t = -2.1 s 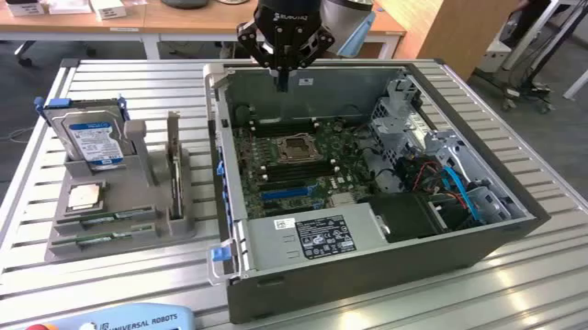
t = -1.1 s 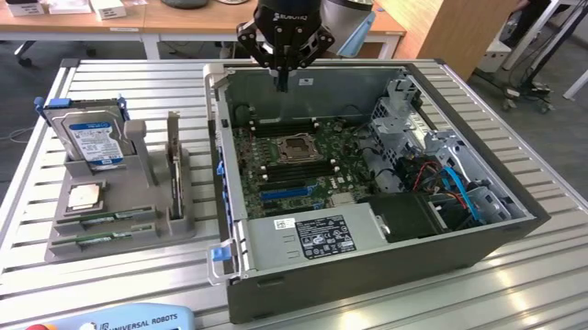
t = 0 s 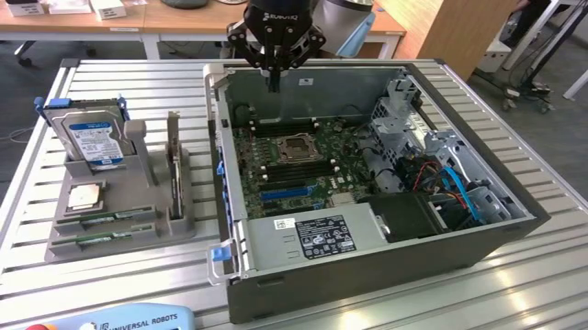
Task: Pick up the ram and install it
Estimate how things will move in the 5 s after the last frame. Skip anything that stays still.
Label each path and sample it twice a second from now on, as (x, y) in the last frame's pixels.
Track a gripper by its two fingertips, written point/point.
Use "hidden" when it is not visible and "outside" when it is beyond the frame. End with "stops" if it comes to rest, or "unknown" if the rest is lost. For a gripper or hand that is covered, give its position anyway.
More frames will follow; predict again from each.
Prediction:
gripper: (274, 89)/(274, 89) (268, 89)/(268, 89) (260, 89)/(260, 89) (254, 90)/(253, 90) (247, 90)/(246, 90) (240, 91)/(240, 91) (231, 91)/(231, 91) (222, 92)/(222, 92) (211, 93)/(211, 93) (198, 94)/(198, 94) (183, 96)/(183, 96)

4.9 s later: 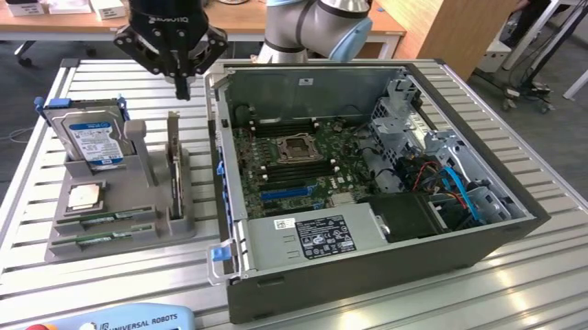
gripper: (187, 95)/(187, 95) (171, 97)/(171, 97) (159, 99)/(159, 99) (151, 100)/(151, 100) (142, 101)/(142, 101) (129, 102)/(129, 102) (117, 103)/(117, 103) (106, 104)/(106, 104) (95, 106)/(95, 106) stops

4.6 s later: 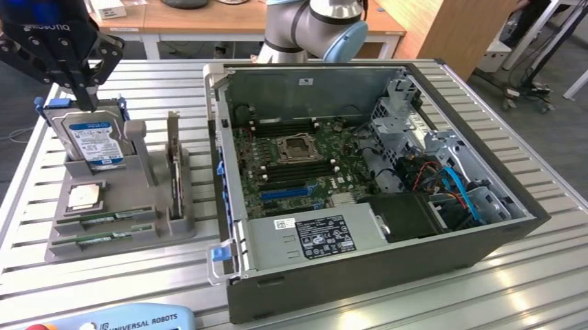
gripper: (91, 106)/(91, 106) (91, 106)/(91, 106) (91, 107)/(91, 107) (91, 109)/(90, 109) (90, 112)/(89, 112) (88, 116)/(88, 116) (87, 121)/(87, 121) (86, 127)/(85, 127) stops

